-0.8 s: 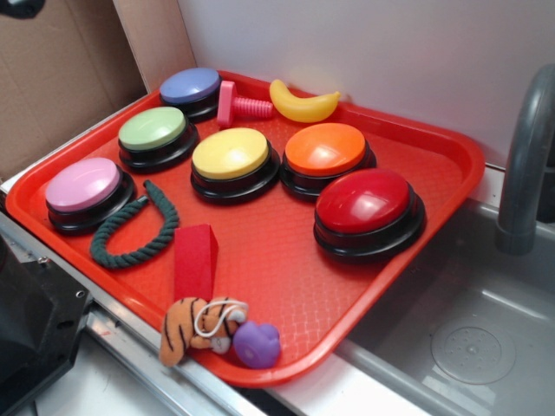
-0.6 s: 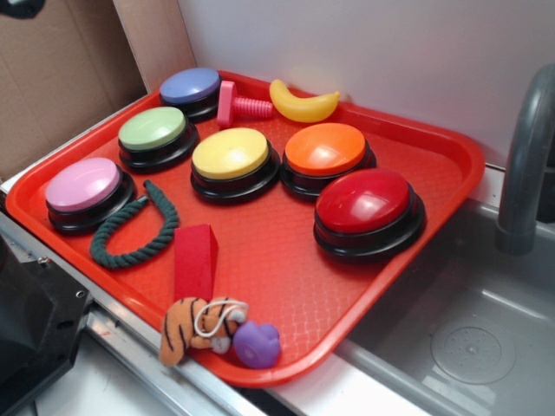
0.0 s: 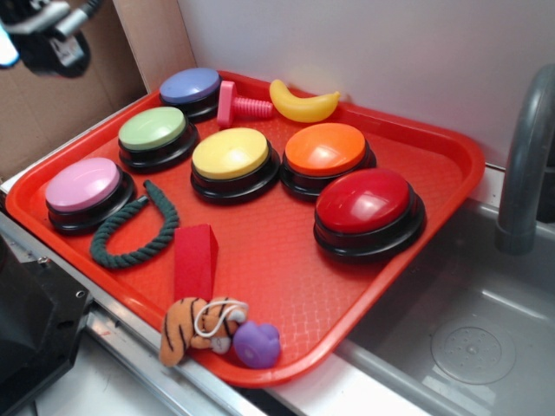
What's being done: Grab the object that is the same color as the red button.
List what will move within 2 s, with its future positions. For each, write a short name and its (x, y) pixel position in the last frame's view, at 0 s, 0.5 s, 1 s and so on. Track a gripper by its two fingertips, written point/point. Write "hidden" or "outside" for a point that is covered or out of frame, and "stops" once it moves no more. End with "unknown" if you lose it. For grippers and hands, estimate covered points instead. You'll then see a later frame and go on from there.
robot's right gripper: (16, 62)/(70, 67) (104, 157)/(174, 151) (154, 228)/(225, 217) (172, 262)/(242, 250) (183, 260)/(235, 251)

